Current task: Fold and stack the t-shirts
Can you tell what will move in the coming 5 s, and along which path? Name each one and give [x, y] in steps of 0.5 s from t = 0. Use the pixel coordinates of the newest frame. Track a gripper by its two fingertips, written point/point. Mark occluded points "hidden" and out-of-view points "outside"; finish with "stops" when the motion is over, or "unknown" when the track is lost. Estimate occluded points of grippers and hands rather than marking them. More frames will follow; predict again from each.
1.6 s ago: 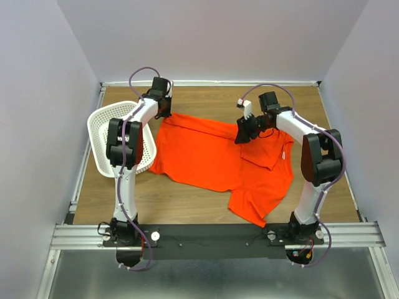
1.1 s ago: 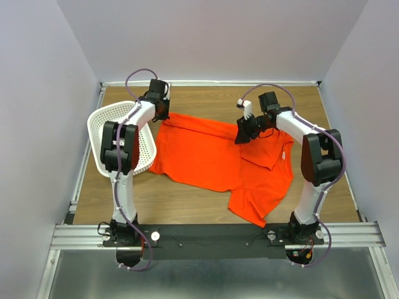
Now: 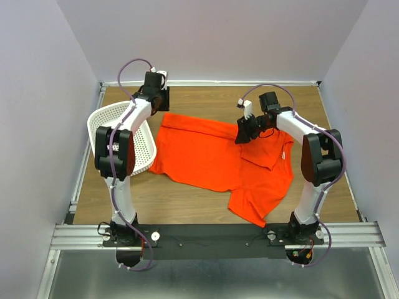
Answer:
robot's left gripper: [160, 107]/[167, 107] [162, 117]/[168, 117] [164, 119]/[166, 119] [166, 121]/[166, 121] [164, 124]/[164, 124] [161, 127]/[161, 127] [154, 130]/[161, 130] [148, 99]/[163, 98] [153, 112]/[163, 110] [157, 110]/[165, 108] [159, 117]/[165, 116]
robot's right gripper: [235, 142]/[240, 139] [237, 142]/[241, 138] [238, 141]/[242, 138] [238, 141]/[242, 138] [238, 141]/[242, 137] [238, 141]/[242, 137] [238, 141]/[242, 138] [277, 121]/[284, 119] [282, 131]/[288, 132] stops

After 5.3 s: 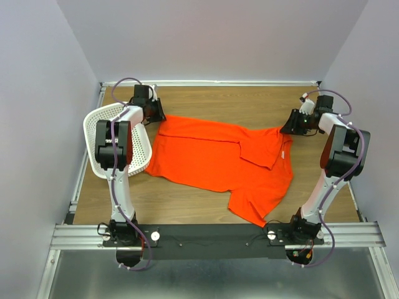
robot's right gripper: [280, 131]/[285, 132] [281, 132]/[281, 132] [289, 138]/[289, 138] [289, 140]/[293, 141] [291, 127]/[297, 129] [289, 131]/[292, 132] [289, 134]/[289, 134] [295, 139]/[295, 139] [292, 136]/[300, 139] [288, 133]/[293, 135] [291, 133]/[291, 133]

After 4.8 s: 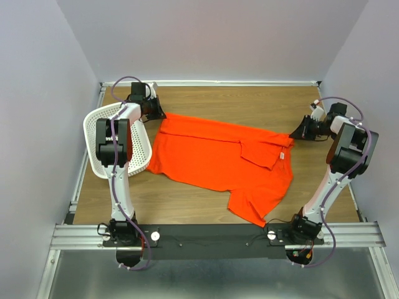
orange t-shirt: [227, 161] [231, 150] [234, 138] stops
robot's left gripper: [165, 117]/[165, 117] [166, 111]/[166, 111] [167, 102]/[167, 102] [154, 90]/[162, 87] [137, 99]/[151, 97] [167, 153]/[179, 147] [163, 164]/[172, 156] [157, 160]/[164, 154] [160, 155]/[160, 155] [162, 151]/[162, 151] [164, 151]/[164, 151]
robot's right gripper: [290, 136]/[290, 137] [294, 121]/[294, 121] [289, 98]/[294, 100] [283, 105]/[291, 108] [275, 138]/[283, 130] [271, 177]/[273, 162] [271, 171]/[275, 158] [270, 171]/[274, 159] [276, 176]/[279, 163] [286, 199]/[283, 187] [282, 201]/[279, 191]

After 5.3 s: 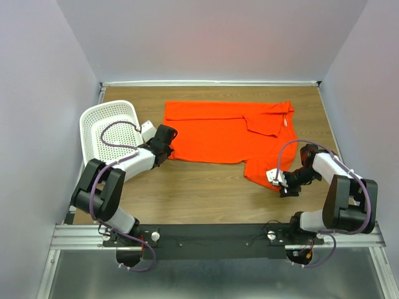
orange t-shirt: [233, 136] [233, 136] [233, 136] [231, 134] [231, 132] [231, 128] stops
robot's left gripper: [164, 151]/[164, 151] [165, 152]/[165, 152] [166, 150]/[166, 150] [165, 148]/[165, 148] [163, 145]/[163, 145] [164, 140]/[164, 140] [164, 134]/[164, 134] stops
robot's right gripper: [280, 197]/[277, 187] [277, 191]/[277, 189] [278, 180]/[278, 180] [281, 157]/[281, 157] [288, 143]/[288, 143] [292, 131]/[292, 131] [294, 126]/[294, 126] [294, 124]/[294, 124] [294, 124]/[294, 124] [294, 121]/[294, 121] [286, 117]/[286, 117]

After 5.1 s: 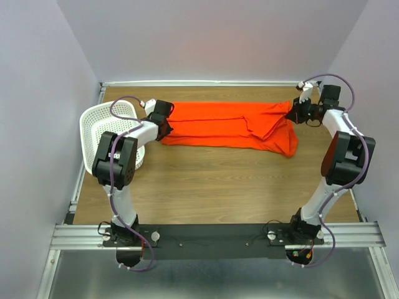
robot's right gripper: [285, 116]/[285, 116] [282, 112]/[282, 112] [281, 110]/[281, 110] [280, 109]/[280, 109] [280, 108]/[280, 108] [280, 109]/[280, 109] [278, 108]/[278, 108] [277, 107]/[277, 107] [275, 105]/[275, 105] stops

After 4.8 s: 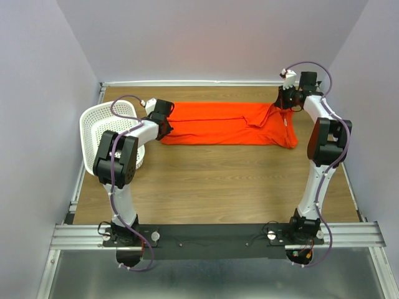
robot's left gripper: [164, 132]/[164, 132] [164, 132]/[164, 132] [164, 132]/[164, 132] [164, 130]/[164, 130] [165, 124]/[165, 124] [161, 125]/[163, 124] [161, 124]/[169, 120] [157, 119]/[172, 117] [171, 140]/[179, 137] stops
robot's right gripper: [274, 105]/[274, 105] [272, 103]/[272, 103] [269, 103]/[280, 100] [266, 101]/[277, 99] [264, 108]/[275, 106] [264, 108]/[274, 106] [264, 115]/[275, 111] [286, 137]/[297, 134] [283, 145]/[292, 144] [285, 145]/[289, 144] [290, 141]/[290, 141]

